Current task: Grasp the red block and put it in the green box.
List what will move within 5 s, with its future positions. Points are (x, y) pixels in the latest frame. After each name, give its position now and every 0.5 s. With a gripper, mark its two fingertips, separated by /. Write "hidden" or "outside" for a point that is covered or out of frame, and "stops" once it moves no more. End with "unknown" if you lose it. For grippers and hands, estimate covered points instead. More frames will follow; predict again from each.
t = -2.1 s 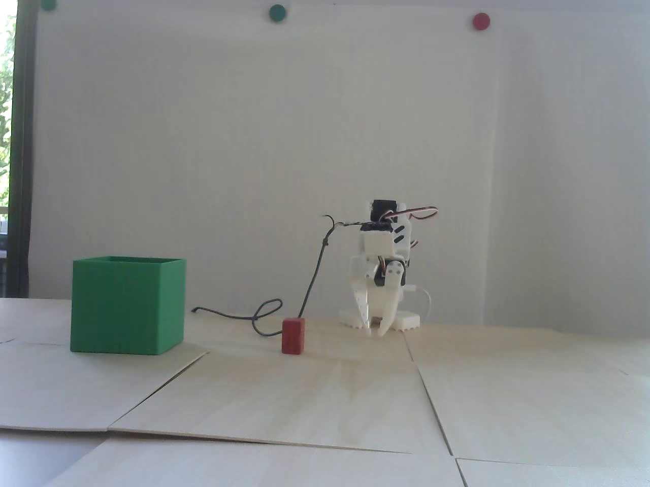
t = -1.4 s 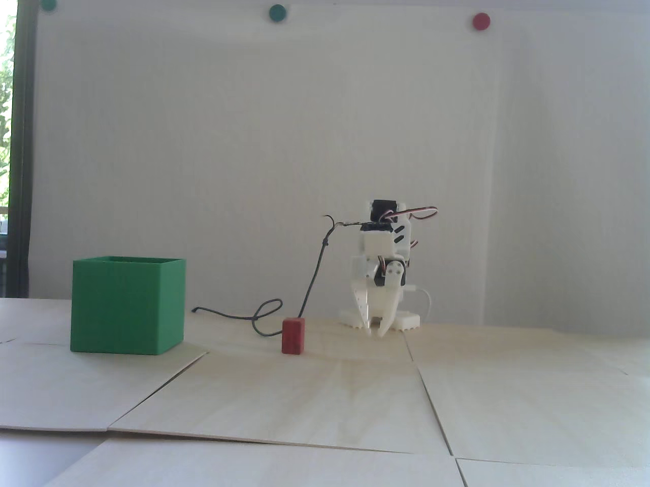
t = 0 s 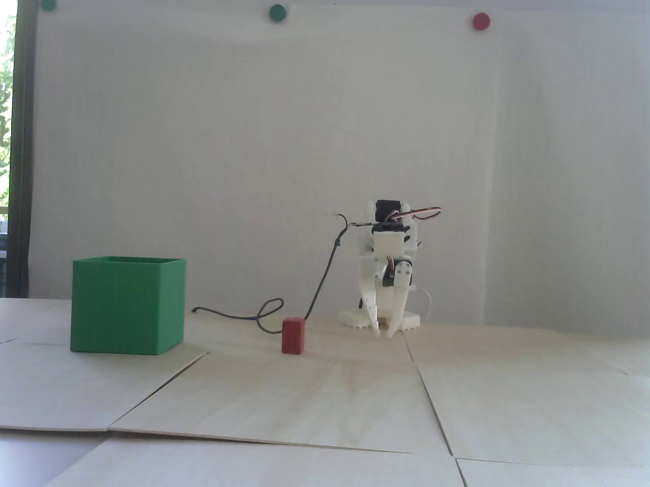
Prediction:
gripper: (384, 329)/(384, 329) (388, 316)/(388, 316) (404, 253)/(404, 253) (334, 253)/(334, 253) (288, 306)/(288, 306) (291, 311)/(291, 311) (325, 310)/(325, 310) (337, 286)/(337, 286) (347, 302)/(347, 302) (340, 298)/(340, 298) (281, 306)/(282, 306)

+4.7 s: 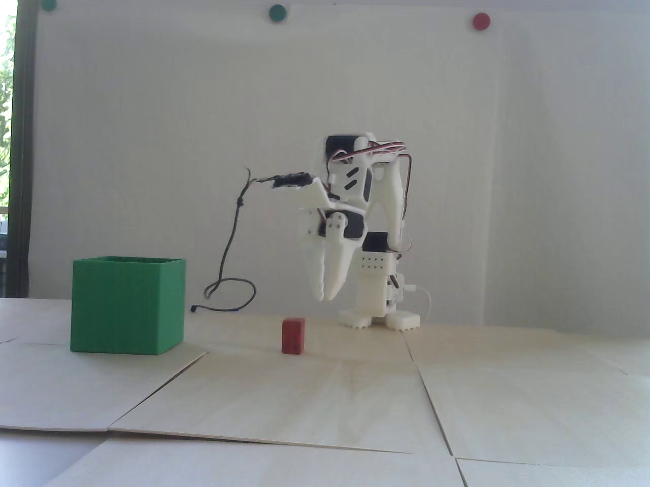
gripper: (314, 298)/(314, 298) (277, 301)/(278, 301) (277, 302)/(300, 304) (296, 319)/(325, 323) (296, 318)/(325, 323) (313, 312)/(340, 319) (283, 318)/(303, 322) (295, 334)/(316, 341) (298, 335)/(312, 340) (298, 335)/(311, 339) (288, 338)/(304, 341)

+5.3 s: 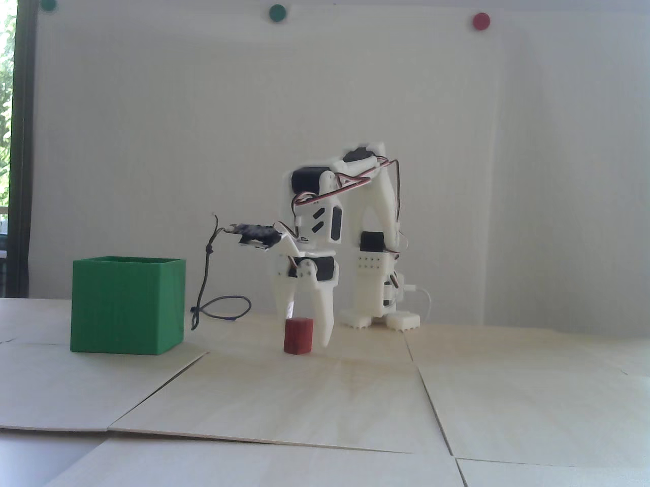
red block: (299, 336) (298, 336) (301, 332) (252, 210) (161, 162) (147, 201) (146, 205) hidden hidden hidden hidden
gripper: (297, 340)/(315, 343) (298, 340)/(309, 341) (298, 328)/(304, 329) (237, 208)/(239, 207) (156, 159)/(157, 156) (141, 194)/(142, 192) (139, 196)/(145, 189) (179, 200)/(180, 200) (258, 213)/(258, 213) (332, 250)/(333, 250) (376, 326)/(377, 326)

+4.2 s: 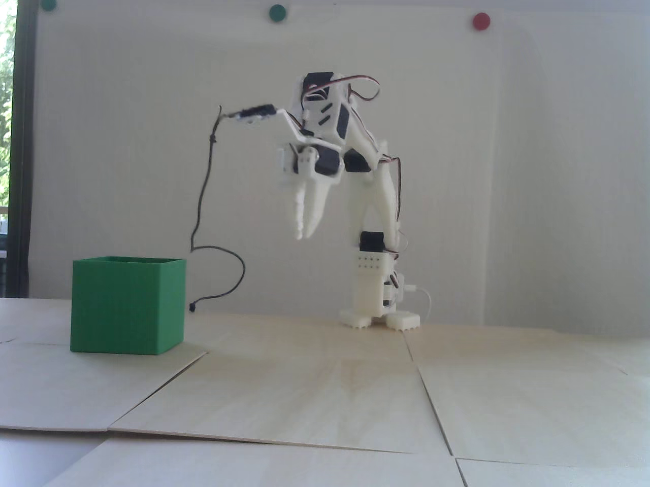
gripper: (304, 241)/(304, 241) (353, 273)/(353, 273) (380, 329)/(380, 329) (377, 337)/(377, 337) stops

